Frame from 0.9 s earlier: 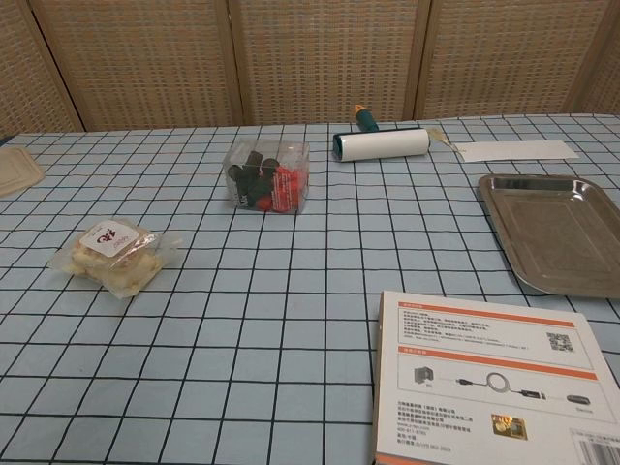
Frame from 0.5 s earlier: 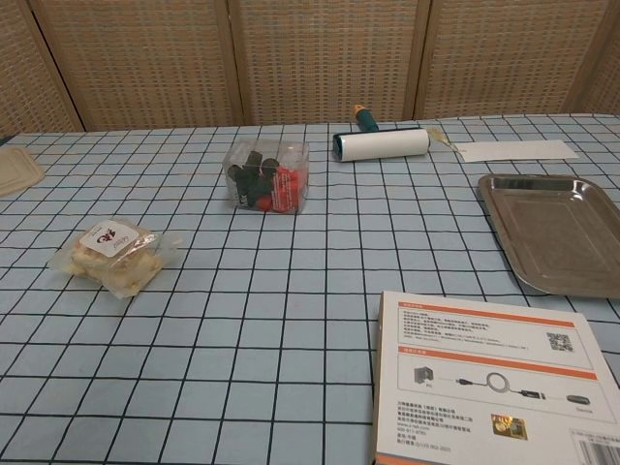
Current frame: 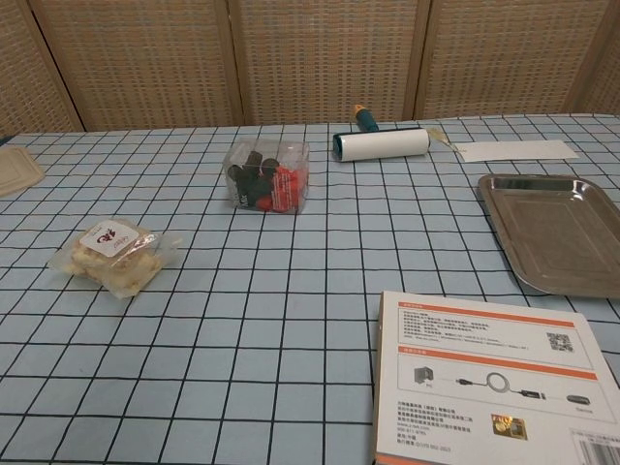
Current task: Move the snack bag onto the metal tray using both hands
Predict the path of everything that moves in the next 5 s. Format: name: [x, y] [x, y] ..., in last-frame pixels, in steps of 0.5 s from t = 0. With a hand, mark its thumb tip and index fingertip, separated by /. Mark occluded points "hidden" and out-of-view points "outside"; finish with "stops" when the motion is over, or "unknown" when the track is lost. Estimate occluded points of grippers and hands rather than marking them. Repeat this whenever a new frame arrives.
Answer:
clear snack bag: [115, 256] [115, 256] [115, 256] [132, 252] [243, 192] [301, 219] [316, 239] stops
left robot hand: outside outside [45, 271]/[108, 193] [82, 257]/[123, 206] [198, 193]/[232, 141] [267, 179]/[312, 101] [169, 170]/[223, 71] outside outside outside outside
right robot hand: outside outside outside outside outside outside outside outside [575, 212]/[530, 101] [415, 242]/[381, 158] [374, 259]/[349, 171]

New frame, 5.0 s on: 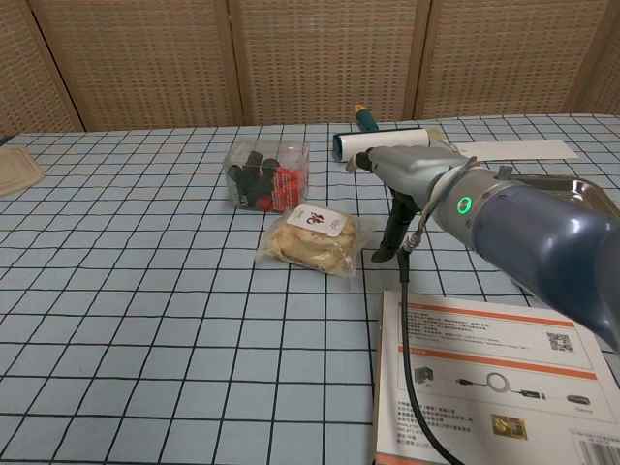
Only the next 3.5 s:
clear snack bag: [316, 239] [315, 241] [306, 246] [301, 223] [390, 143] [543, 131] [572, 174] [570, 207]
right robot hand: [374, 259]/[349, 171] [351, 279]/[325, 192] [335, 289]/[316, 217] [335, 256]/[313, 189] [424, 175]/[403, 108] [577, 162]/[565, 95] [604, 191]/[594, 118] [601, 213]/[591, 135]

